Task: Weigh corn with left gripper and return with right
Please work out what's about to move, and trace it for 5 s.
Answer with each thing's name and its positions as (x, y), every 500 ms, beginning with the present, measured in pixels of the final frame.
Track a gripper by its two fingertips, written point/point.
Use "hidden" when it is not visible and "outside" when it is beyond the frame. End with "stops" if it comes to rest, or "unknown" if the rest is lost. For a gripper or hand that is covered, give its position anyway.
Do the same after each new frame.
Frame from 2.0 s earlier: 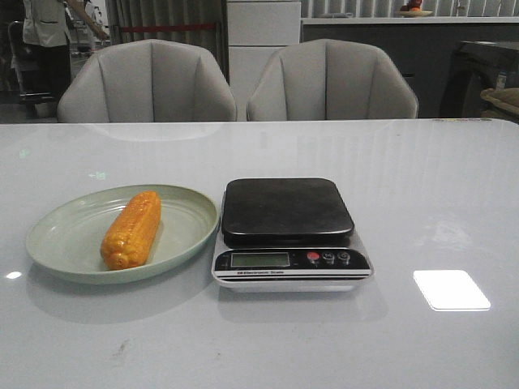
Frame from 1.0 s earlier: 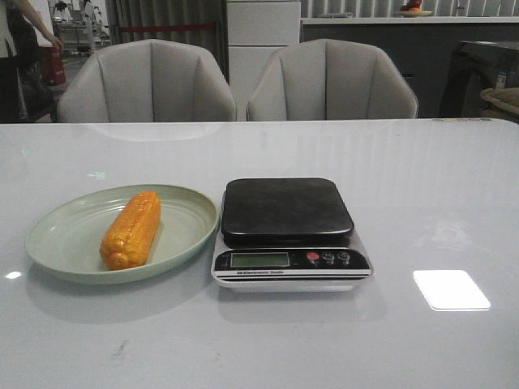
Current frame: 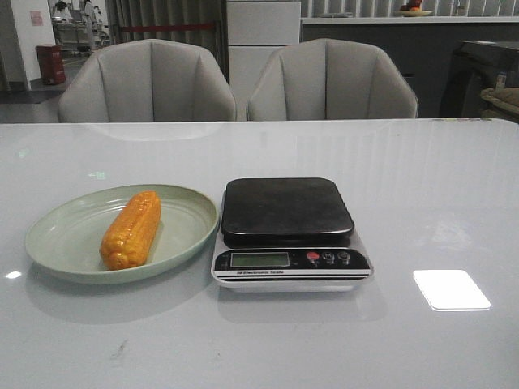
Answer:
orange corn cob: (132, 230) (132, 230) (132, 230) (132, 230) (133, 230) (184, 174) (276, 195) (280, 195) stops
robot's left gripper: outside outside outside (73, 175)/(127, 178) (110, 247)/(161, 250) (178, 204)/(204, 205) (278, 219)/(307, 217) (273, 218)/(325, 212) (197, 97)/(250, 86) (10, 12)/(73, 2) outside

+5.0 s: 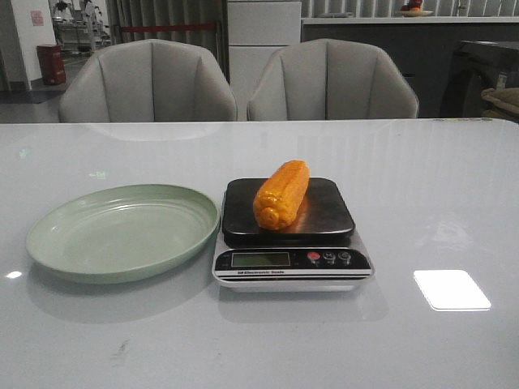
orange corn cob: (281, 194) (283, 194) (282, 194) (281, 194) (281, 194) (281, 194) (281, 194) (277, 190) (227, 167) (113, 202) (131, 231)
robot's right gripper: outside outside outside outside outside (371, 105)/(442, 110) (267, 151)/(331, 159) (250, 215)/(308, 220) (197, 187)/(242, 190) (77, 230)/(129, 236) (98, 216)/(164, 225)

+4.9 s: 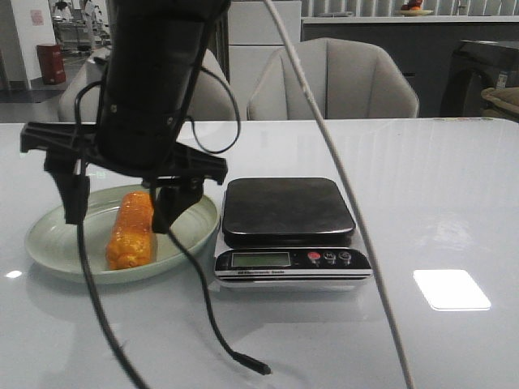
orange corn cob: (133, 231) (118, 233) stops
robot's right gripper: (81, 229)/(149, 238) (224, 117)/(284, 122) (290, 30)/(355, 36) (441, 5)/outside outside outside outside stops

